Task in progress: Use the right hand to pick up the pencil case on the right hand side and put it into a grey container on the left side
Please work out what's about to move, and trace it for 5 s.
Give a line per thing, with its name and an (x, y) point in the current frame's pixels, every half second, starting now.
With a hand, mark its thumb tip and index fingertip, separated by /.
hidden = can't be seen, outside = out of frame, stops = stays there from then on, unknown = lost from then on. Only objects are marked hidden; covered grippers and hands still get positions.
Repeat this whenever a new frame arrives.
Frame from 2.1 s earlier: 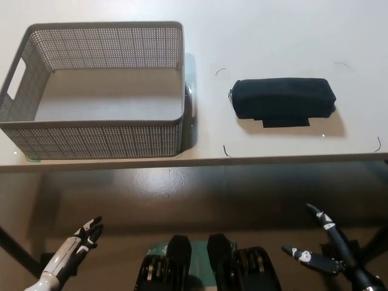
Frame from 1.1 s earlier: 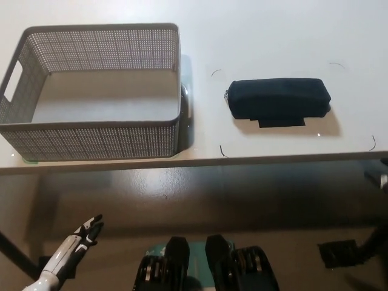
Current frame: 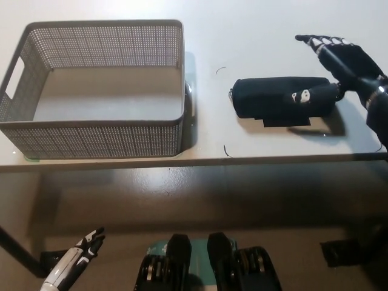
black fabric pencil case: (283, 98) (283, 98) (283, 98) (283, 98) (283, 98) (283, 98) (285, 98) (289, 99) (292, 97) (287, 87) (266, 61)
left robot hand: (104, 236)/(104, 228) (106, 236)/(106, 229) (108, 237)/(107, 229) (109, 238)/(108, 230) (112, 238)/(110, 230) (115, 236)/(113, 229) (117, 233)/(116, 226) stops
right robot hand: (284, 99)/(296, 38) (291, 72)/(293, 10) (277, 75)/(277, 18) (250, 98)/(255, 54) (240, 113)/(247, 74) (240, 117)/(246, 80) (243, 115)/(248, 81) (249, 109)/(253, 82) (254, 101)/(259, 77) (246, 84)/(255, 61) (221, 50)/(230, 25)

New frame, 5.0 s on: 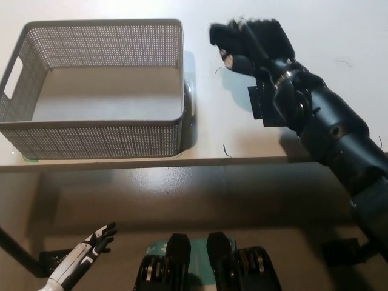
black fabric pencil case: (266, 61) (213, 26) (155, 18) (122, 23) (127, 49) (130, 84) stops
left robot hand: (116, 230)/(115, 224) (115, 235)/(114, 228) (117, 238)/(116, 230) (121, 237)/(120, 230) (126, 232)/(125, 224) (129, 226)/(128, 218) (130, 227)/(130, 219) (129, 231)/(129, 224) (128, 238)/(127, 231) (124, 242)/(124, 235) (110, 241)/(109, 234)
right robot hand: (221, 50)/(230, 25) (161, 17)/(168, 2) (105, 16)/(112, 0) (77, 24)/(84, 0) (86, 43)/(92, 0) (97, 66)/(98, 1) (117, 56)/(121, 0) (175, 78)/(185, 15) (238, 147)/(263, 89) (292, 219)/(323, 177) (309, 239)/(336, 209)

